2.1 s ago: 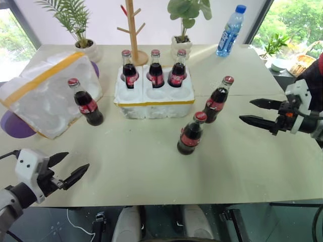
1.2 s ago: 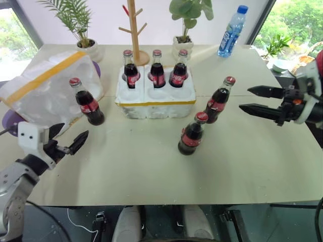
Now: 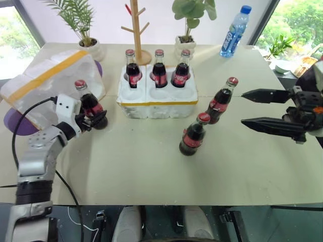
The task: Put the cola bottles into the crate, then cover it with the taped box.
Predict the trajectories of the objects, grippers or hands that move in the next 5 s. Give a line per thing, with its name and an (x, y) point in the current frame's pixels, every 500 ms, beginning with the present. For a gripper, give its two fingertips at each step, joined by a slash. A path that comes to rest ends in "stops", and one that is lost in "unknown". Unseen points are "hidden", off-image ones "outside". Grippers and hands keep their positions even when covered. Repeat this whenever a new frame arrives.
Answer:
glass cola bottle: (92, 106) (110, 72) (126, 61) (134, 78) (134, 87) (131, 88) stops
glass cola bottle: (194, 136) (194, 136) (194, 136) (194, 136) (193, 135) (192, 135) (193, 133) (194, 132) (181, 104) (161, 70) (157, 84)
left gripper: (91, 104)/(107, 111) (113, 74)/(128, 82) (130, 66)/(142, 75) (136, 79)/(147, 91) (134, 74)/(143, 89) (123, 95)/(128, 118) (129, 100)/(134, 123) (136, 104)/(140, 129) (126, 95)/(134, 118) (114, 84)/(127, 105) (115, 81)/(128, 103)
right gripper: (241, 96)/(241, 121) (236, 98)/(235, 123) (234, 98)/(230, 122) (233, 97)/(228, 120) (231, 102)/(225, 124) (227, 124)/(219, 144) (207, 126)/(199, 141) (188, 127)/(179, 139) (175, 102)/(165, 111) (156, 71)/(146, 79) (152, 80)/(140, 91)

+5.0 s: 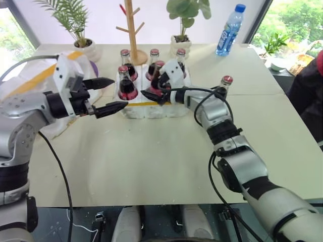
glass cola bottle: (216, 101) (216, 101) (216, 101) (216, 100) (213, 88) (189, 70) (176, 85) (177, 87) (178, 86) stops
left gripper: (115, 81)/(128, 103) (127, 83)/(139, 105) (139, 85)/(148, 107) (141, 86)/(150, 108) (136, 86)/(146, 108) (132, 84)/(143, 106) (111, 84)/(125, 106) (65, 83)/(85, 105) (25, 107)/(40, 128) (2, 116)/(14, 136) (12, 121)/(28, 137)
right gripper: (152, 80)/(140, 91) (188, 99)/(172, 108) (220, 113)/(202, 117) (221, 96)/(205, 100) (209, 85)/(194, 90) (182, 68)/(168, 75) (186, 71)/(173, 84) (218, 58)/(205, 75) (206, 58)/(199, 80) (198, 62)/(196, 89) (200, 64)/(198, 94)

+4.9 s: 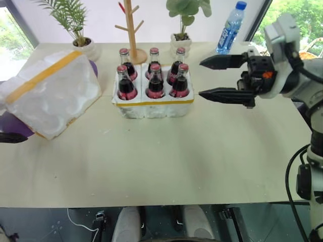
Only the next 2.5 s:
white foam box with yellow tape: (49, 94) (51, 91) (68, 31) (136, 18) (154, 55) (154, 70)
left gripper: (10, 120)/(28, 139) (21, 125)/(28, 131) (20, 59)/(26, 64) (77, 25)/(79, 32) (98, 45)/(98, 54) (100, 66)/(99, 87)
right gripper: (199, 64)/(198, 93) (201, 65)/(199, 95) (211, 71)/(206, 97) (215, 78)/(208, 101) (217, 76)/(209, 99) (217, 87)/(208, 108)

